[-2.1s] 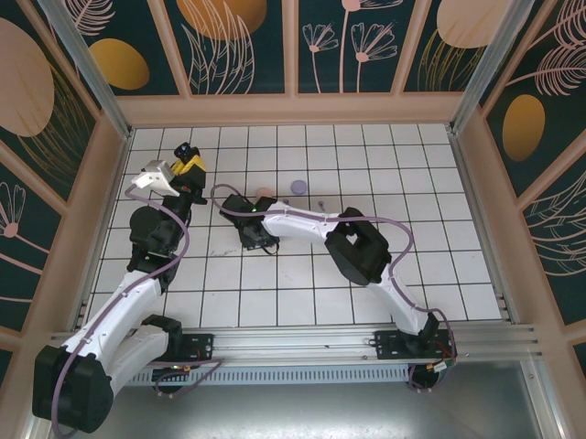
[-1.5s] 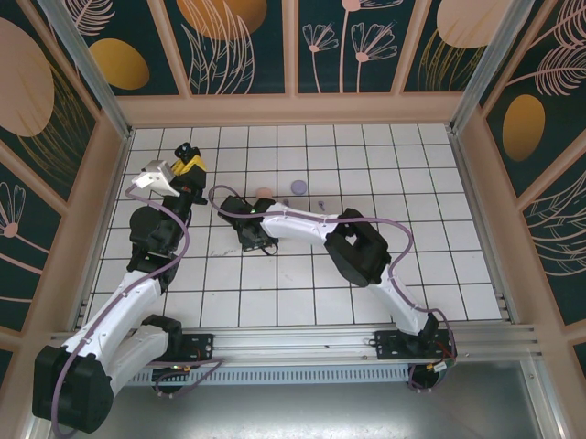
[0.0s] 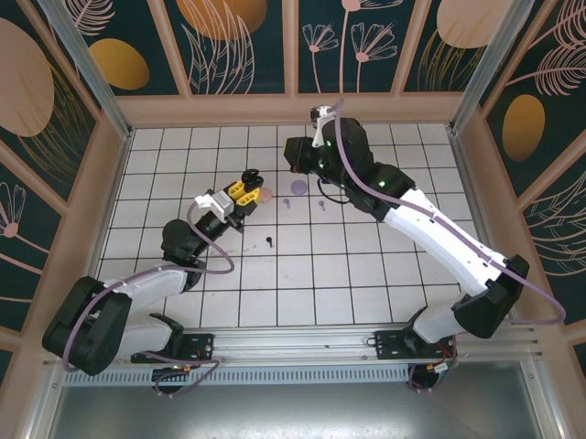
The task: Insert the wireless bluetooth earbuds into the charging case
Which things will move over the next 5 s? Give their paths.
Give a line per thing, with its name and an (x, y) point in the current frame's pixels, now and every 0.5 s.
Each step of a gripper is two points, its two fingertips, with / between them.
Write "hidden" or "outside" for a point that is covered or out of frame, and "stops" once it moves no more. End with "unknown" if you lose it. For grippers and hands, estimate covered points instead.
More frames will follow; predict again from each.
black charging case: (252, 179) (256, 173) (257, 170) stops
robot's left gripper: (254, 184)/(258, 188) (262, 176)/(267, 181) stops
robot's right gripper: (288, 144)/(291, 144) (262, 161)/(265, 160) (262, 163)/(264, 162) (262, 161)/(264, 160) (255, 166)/(257, 166) (257, 167)/(259, 166) (254, 169)/(256, 167) (243, 165)/(262, 156) (284, 142)/(302, 138) (263, 163)/(265, 163) (257, 164)/(258, 163)

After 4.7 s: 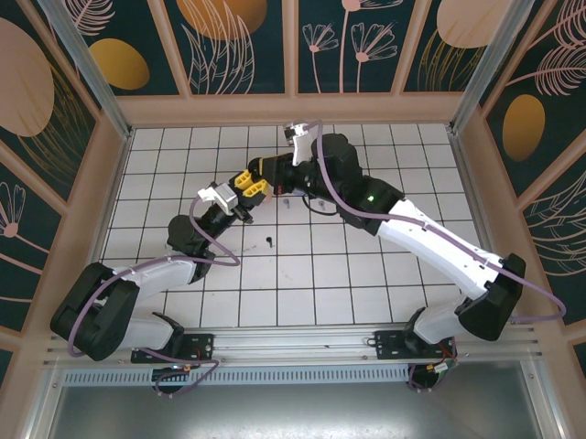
black charging case: (258, 168) (260, 171) (263, 173) (281, 182) (287, 188) (287, 189) (287, 188) stops
robot's left gripper: (262, 173)/(266, 178) (263, 173)/(268, 178) (266, 177)/(269, 183) (283, 188)/(286, 194) (289, 194)/(290, 200) (289, 195)/(290, 201) (289, 193)/(290, 199) stops
robot's right gripper: (261, 163)/(262, 162) (258, 166)/(259, 165) (274, 158)/(280, 157) (290, 172)/(305, 167) (289, 195)/(305, 189) (282, 196)/(297, 188) (281, 191)/(291, 186) (282, 188)/(287, 186) (286, 181)/(288, 181) (295, 172)/(296, 172) (291, 176)/(292, 176)

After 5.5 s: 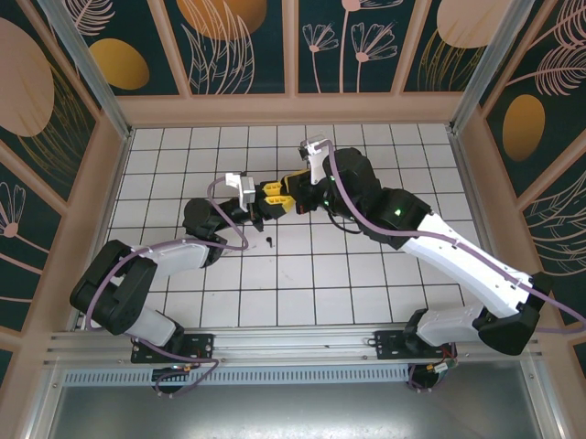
black charging case: (290, 185) (291, 185) (292, 186) (293, 185) (294, 184) (284, 181) (267, 174) (249, 168) (228, 164) (211, 160) (212, 160)
robot's left gripper: (293, 191)/(294, 196) (293, 190)/(294, 196) (294, 191)/(295, 197) (295, 192)/(296, 198) (296, 190)/(297, 196) (296, 189)/(297, 195) (280, 183)/(283, 188) (253, 172)/(258, 176) (224, 164)/(229, 166) (216, 163)/(222, 166) (216, 164)/(221, 166)
robot's right gripper: (290, 179)/(291, 179) (295, 178)/(296, 178) (297, 181)/(298, 181) (296, 183)/(296, 183) (295, 185)/(296, 185) (289, 175)/(313, 168) (301, 184)/(326, 181) (291, 229)/(308, 227) (267, 233)/(281, 230) (264, 240)/(275, 236) (267, 240)/(274, 237)

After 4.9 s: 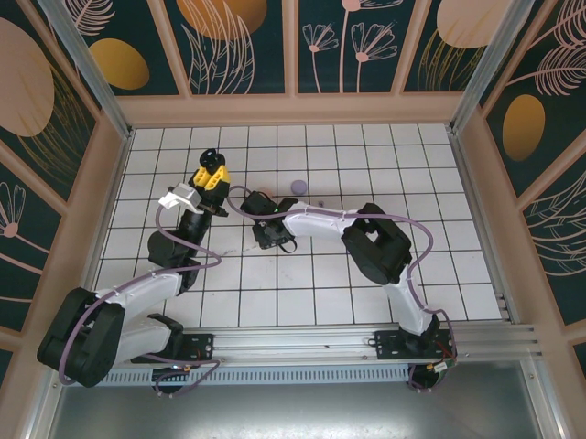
black charging case: (211, 160) (213, 161) (239, 171) (265, 181) (280, 188) (280, 187) (280, 186) (280, 185) (280, 182) stops
robot's left gripper: (216, 164)/(221, 166) (218, 165)/(223, 167) (234, 170)/(239, 174) (264, 186)/(267, 192) (283, 194)/(285, 200) (283, 192)/(285, 198) (283, 191)/(285, 197) (283, 190)/(285, 196) (283, 188)/(285, 194) (281, 182)/(283, 188) (282, 181)/(284, 187)
robot's right gripper: (267, 240)/(275, 237) (269, 239)/(273, 237) (278, 201)/(283, 200) (296, 163)/(302, 161) (279, 169)/(285, 167) (279, 178)/(285, 175) (281, 180)/(286, 177) (280, 180)/(285, 177) (277, 180)/(282, 177) (265, 181)/(279, 173) (268, 150)/(292, 142)

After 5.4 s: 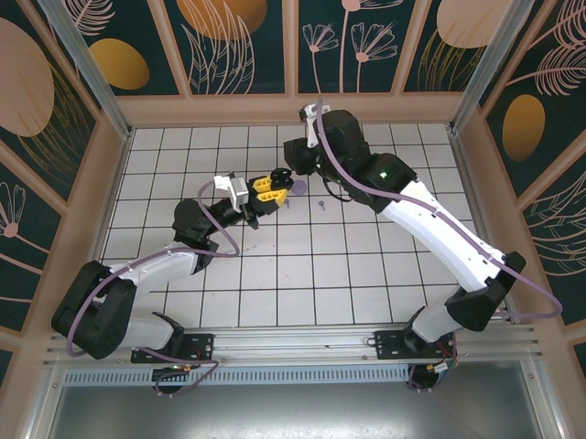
black charging case: (281, 178) (281, 181) (280, 183) (277, 192) (264, 228) (265, 238) stops
robot's left gripper: (283, 184)/(285, 189) (286, 188)/(288, 193) (288, 189)/(290, 194) (278, 194)/(280, 196) (262, 234)/(265, 233) (261, 240)/(267, 239) (234, 232)/(248, 228) (205, 193)/(234, 189) (206, 182)/(236, 176) (210, 176)/(240, 170) (214, 175)/(243, 168)
robot's right gripper: (289, 146)/(300, 144) (286, 162)/(290, 160) (298, 180)/(301, 179) (322, 189)/(329, 189) (317, 207)/(330, 208) (303, 196)/(323, 197) (303, 181)/(325, 182) (297, 180)/(317, 178) (293, 185)/(313, 183) (292, 188)/(308, 186) (294, 186)/(304, 185)

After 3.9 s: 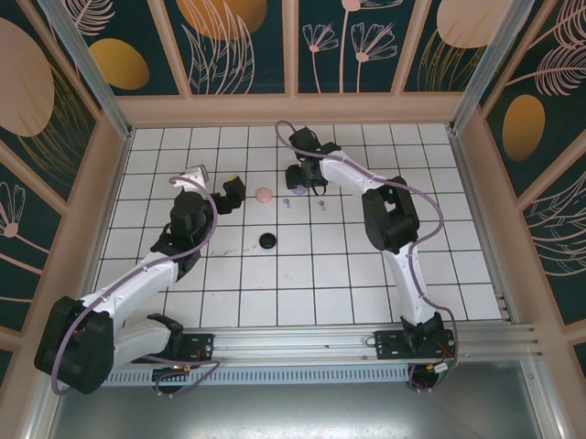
purple charging case: (299, 187) (299, 187) (299, 187) (302, 179) (306, 175) (304, 174) (301, 174) (300, 173) (300, 171) (308, 179) (316, 186)
robot's left gripper: (205, 182)/(235, 177) (210, 176)/(240, 170) (213, 175)/(243, 168) (238, 177)/(260, 175) (272, 184)/(283, 184) (289, 182)/(294, 183) (294, 180)/(298, 180) (296, 179)/(298, 179) (298, 177)/(300, 177) (307, 186)/(308, 186) (314, 193)/(315, 195)
robot's right gripper: (294, 183)/(314, 180) (292, 187)/(308, 185) (295, 186)/(304, 186) (298, 181)/(308, 182) (306, 165)/(315, 171) (297, 168)/(305, 175) (294, 169)/(302, 176) (294, 168)/(303, 175) (293, 160)/(309, 173) (337, 149)/(354, 162) (326, 182)/(341, 182)

